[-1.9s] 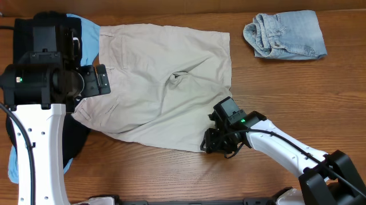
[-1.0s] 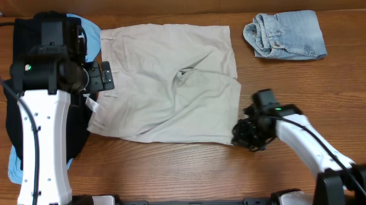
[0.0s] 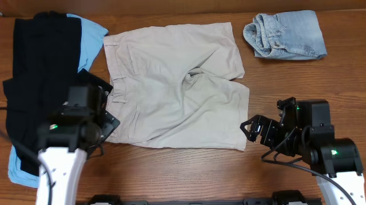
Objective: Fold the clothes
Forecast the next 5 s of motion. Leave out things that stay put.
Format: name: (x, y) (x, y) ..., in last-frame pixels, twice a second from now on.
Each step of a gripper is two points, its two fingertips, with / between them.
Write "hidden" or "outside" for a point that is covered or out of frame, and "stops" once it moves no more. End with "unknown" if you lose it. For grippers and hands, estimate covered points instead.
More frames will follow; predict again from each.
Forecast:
beige shorts: (175, 88) (175, 88) (176, 89) (176, 90) (177, 89) (178, 86) (180, 86) (190, 92) (195, 98) (186, 100) (178, 101)
robot's left gripper: (86, 150)/(107, 124) (103, 151)/(115, 130) (113, 141)/(114, 138) (114, 140)/(114, 139) (114, 140)/(114, 139) (114, 140)/(115, 139) (108, 114)/(108, 114) (92, 99)/(93, 99) (87, 111)/(88, 110) (100, 122)/(101, 121) (103, 106)/(104, 105)
robot's right gripper: (242, 127)/(264, 136) (240, 126)/(261, 136) (236, 129)/(256, 139) (230, 143)/(246, 152) (230, 152)/(243, 163) (237, 153)/(238, 153) (264, 115)/(265, 115) (289, 100)/(289, 100) (290, 103)/(290, 103) (266, 83)/(266, 83) (249, 60)/(249, 60)

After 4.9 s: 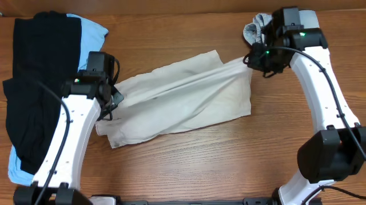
beige shorts: (178, 101) (176, 100) (171, 98) (167, 96) (166, 96) (172, 97) (204, 100) (207, 101) (208, 101) (209, 101) (208, 104)
robot's left gripper: (104, 107)/(104, 107) (102, 106)/(103, 106) (80, 101)/(99, 82) (80, 92)/(107, 77) (86, 92)/(113, 78) (88, 92)/(116, 78) (95, 92)/(122, 79) (117, 97)/(141, 92) (132, 102)/(153, 100) (140, 107)/(156, 105) (145, 112)/(146, 112)
robot's right gripper: (252, 64)/(252, 64) (239, 59)/(239, 59) (229, 53)/(253, 57) (236, 82)/(261, 87) (229, 97)/(242, 100) (242, 103)/(243, 103) (277, 107)/(278, 108) (267, 87)/(290, 101) (268, 82)/(292, 95) (262, 80)/(285, 91) (272, 83)/(273, 84)

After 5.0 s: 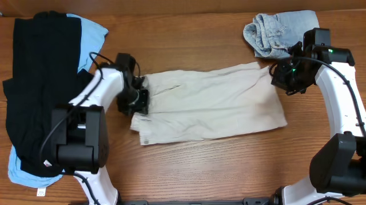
beige shorts: (208, 104) (174, 93) (177, 91) (189, 91) (198, 97) (203, 99) (207, 100) stops
robot's left gripper: (145, 112)/(146, 112) (123, 77)/(125, 77) (131, 70)/(133, 71) (157, 67)/(158, 67) (199, 88)/(201, 88) (216, 94)/(217, 95) (206, 93)/(231, 94) (155, 75)/(179, 68) (144, 74)/(167, 68) stops
robot's right gripper: (272, 83)/(273, 84) (257, 87)/(257, 87) (234, 103)/(234, 103) (231, 103)/(231, 103) (231, 103)/(231, 103) (231, 103)/(231, 103) (232, 102)/(232, 102) (242, 89)/(260, 102) (228, 98)/(250, 104) (244, 85)/(268, 92) (225, 98)/(250, 101)

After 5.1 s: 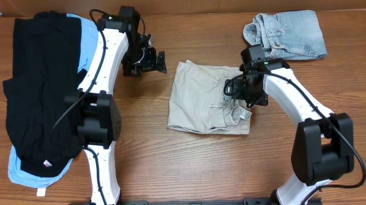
beige shorts: (209, 99) (209, 99) (209, 99) (206, 99) (201, 98) (226, 67) (256, 34) (299, 9) (295, 3) (294, 5) (291, 16)
robot's left gripper: (142, 75)/(166, 71) (139, 77)/(164, 73) (139, 77)/(164, 73) (139, 77)/(164, 73) (139, 77)/(164, 73) (139, 76)/(164, 73) (139, 76)/(164, 72) (138, 75)/(162, 72) (136, 72)/(161, 69) (136, 69)/(161, 66) (136, 66)/(161, 64)
robot's right gripper: (226, 97)/(252, 101) (225, 99)/(250, 105) (226, 99)/(249, 105) (226, 98)/(227, 98) (222, 90)/(223, 91) (239, 55)/(240, 55) (279, 5)/(279, 5) outside outside outside (302, 25)/(302, 26)

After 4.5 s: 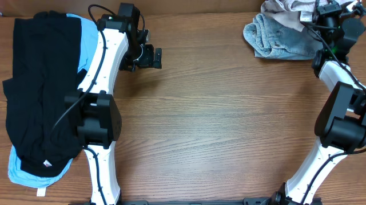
beige shorts: (294, 5) (291, 16) (288, 28) (285, 37) (286, 39) (288, 40) stops
robot's left gripper: (136, 69)/(161, 66) (136, 66)/(161, 64) (137, 65)/(161, 62) (137, 65)/(161, 62) (137, 64)/(162, 61) (137, 63)/(162, 60) stops
robot's right gripper: outside (302, 25)/(302, 26) (295, 51)/(299, 66) (303, 46)/(315, 62) (290, 19)/(290, 19) (265, 47)/(273, 50) (270, 30)/(294, 39) (292, 32)/(303, 36) (291, 34)/(312, 46) outside/(348, 9) (331, 5)/outside

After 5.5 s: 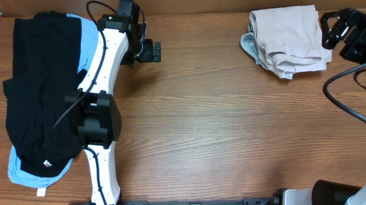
robot's left gripper: (135, 61)/(160, 59) (135, 61)/(160, 59) (135, 61)/(160, 59) (135, 61)/(160, 59) (135, 61)/(160, 59) (135, 61)/(160, 59) (135, 61)/(160, 59) (146, 55)/(173, 56) (128, 34)/(161, 37) (104, 96)/(135, 97) (100, 110)/(131, 111)
robot's right gripper: (323, 18)/(361, 31) (316, 34)/(358, 39) (282, 91)/(314, 90) (271, 110)/(299, 105) (266, 113)/(290, 111) (264, 115)/(288, 116) stops

